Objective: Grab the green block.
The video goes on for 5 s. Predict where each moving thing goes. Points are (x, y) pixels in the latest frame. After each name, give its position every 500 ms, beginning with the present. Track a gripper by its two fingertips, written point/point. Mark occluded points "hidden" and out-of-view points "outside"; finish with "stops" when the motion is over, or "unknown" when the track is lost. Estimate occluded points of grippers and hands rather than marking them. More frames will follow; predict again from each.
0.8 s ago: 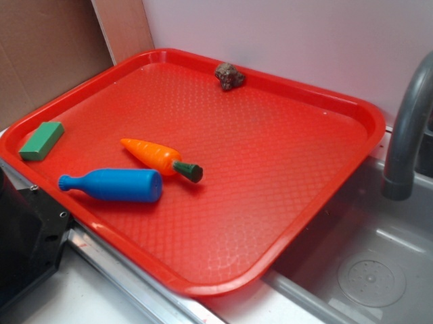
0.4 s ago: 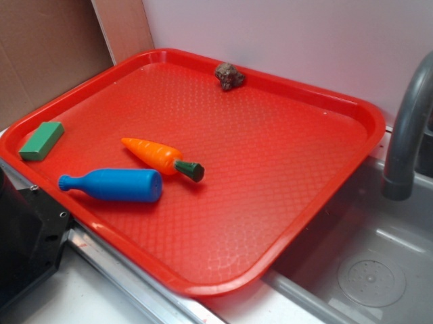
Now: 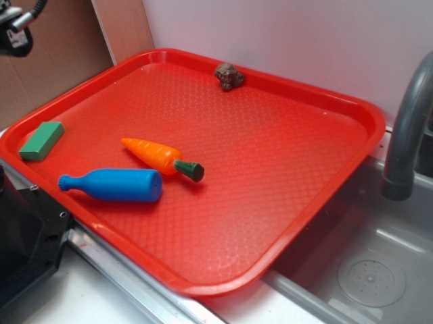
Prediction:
green block: (42, 141) (42, 141) (42, 141) (42, 141) (41, 141) (41, 141) (43, 142) (53, 136) (53, 114) (47, 40) hidden
robot's right gripper: outside/(11, 49) outside/(34, 107) (37, 129)/(74, 131) (38, 134)/(75, 139) (16, 128)/(54, 134) (20, 132)/(57, 137) (33, 144)/(68, 150) (54, 140)/(81, 145) (56, 134)/(80, 141) (51, 49)/(78, 55) outside

